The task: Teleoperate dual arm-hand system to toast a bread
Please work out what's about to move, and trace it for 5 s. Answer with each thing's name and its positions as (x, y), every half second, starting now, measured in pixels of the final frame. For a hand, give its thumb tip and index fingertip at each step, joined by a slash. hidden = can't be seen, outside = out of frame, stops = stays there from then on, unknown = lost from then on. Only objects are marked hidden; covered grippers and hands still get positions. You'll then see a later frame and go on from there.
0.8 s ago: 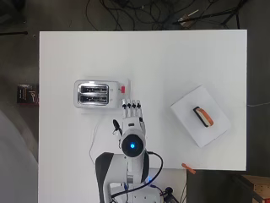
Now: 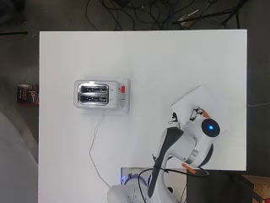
slice of bread: (204, 117) hidden hidden (201, 116) (169, 98) (106, 84) (82, 82) (88, 83) (91, 85) (88, 88) (88, 90)
five-fingered robot hand: (174, 113)/(194, 110) (182, 113)/(196, 109) (191, 114)/(200, 110) (199, 121)/(208, 116) (172, 105)/(177, 98) (113, 89)/(112, 81) (89, 86)/(87, 78) (94, 87)/(93, 78) (97, 88)/(95, 80) (93, 91)/(91, 83) (101, 90)/(102, 81)

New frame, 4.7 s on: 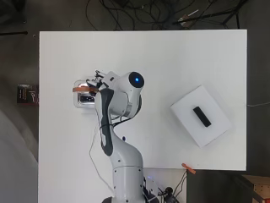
slice of bread: (86, 90) (89, 90) (93, 90) stops
five-fingered robot hand: (91, 92)/(88, 85) (108, 88)/(111, 78) (125, 83)/(133, 71) (137, 80)/(149, 65) (127, 79)/(139, 62) (123, 86)/(134, 68) (130, 84)/(145, 68) (135, 79)/(150, 64) (118, 83)/(129, 66) (121, 86)/(134, 70) (119, 82)/(134, 68)

